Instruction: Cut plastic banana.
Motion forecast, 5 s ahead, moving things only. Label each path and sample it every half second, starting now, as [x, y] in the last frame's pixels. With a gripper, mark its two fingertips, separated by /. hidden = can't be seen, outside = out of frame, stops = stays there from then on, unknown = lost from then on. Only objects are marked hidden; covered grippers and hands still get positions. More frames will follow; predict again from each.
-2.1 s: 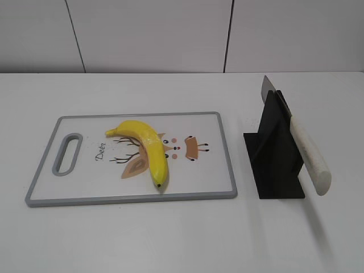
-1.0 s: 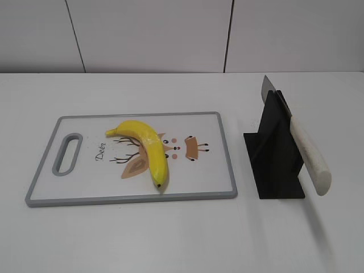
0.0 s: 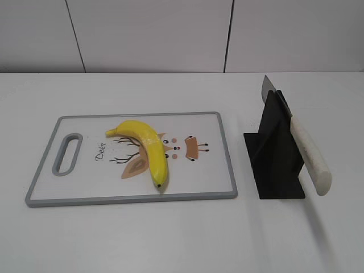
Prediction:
knife with white handle: [297, 135] [297, 135] [297, 136] [298, 136] [298, 136] [307, 124] [312, 68] [315, 5] [273, 13] [207, 47] [186, 69]
robot's left gripper: outside outside outside outside outside outside outside outside outside [14, 7]/[23, 44] [98, 56]/[95, 83]
robot's right gripper: outside outside [301, 154]/[339, 148] [290, 172]/[321, 169] [296, 173]/[307, 173] [304, 158]/[316, 158] [325, 102]/[338, 102] [327, 28]/[340, 27] [291, 34]/[299, 29] [254, 63]/[254, 55] [229, 84]/[227, 77]

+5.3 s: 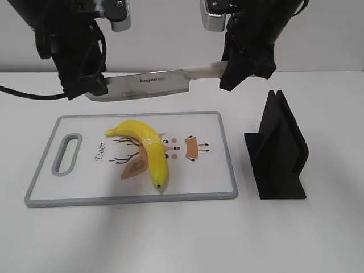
knife with white handle: [173, 81] [167, 85] [169, 118] [168, 101] [166, 84] [168, 74] [169, 66] [184, 56] [220, 42] [262, 69] [308, 87]
robot's left gripper: [106, 70]/[103, 94] [109, 94]/[109, 95] [124, 129]/[124, 129] [130, 145]/[130, 146] [117, 112]/[117, 112] [106, 75]/[106, 75] [115, 53]/[115, 87] outside/[72, 31] outside outside outside
robot's right gripper: [222, 89]/[221, 82] [214, 93]/[212, 87] [215, 124]/[213, 118] [218, 141]/[216, 135] [215, 103]/[214, 97] [216, 74]/[215, 67] [218, 73]/[217, 67] [218, 72]/[220, 66] [241, 46]/[248, 43] [270, 93]/[279, 92] [319, 112]/[331, 112]

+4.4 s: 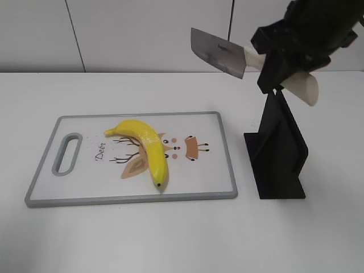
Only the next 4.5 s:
knife with white handle: [253, 66] [299, 83] [318, 98] [316, 111] [306, 127] [299, 137] stops
robot's right gripper: [263, 87]/[272, 86] [310, 108]/[321, 108] [321, 132]/[333, 133] [318, 134]/[330, 136] [303, 153]/[314, 154] [289, 163]/[310, 164] [295, 135]/[336, 130] outside outside outside

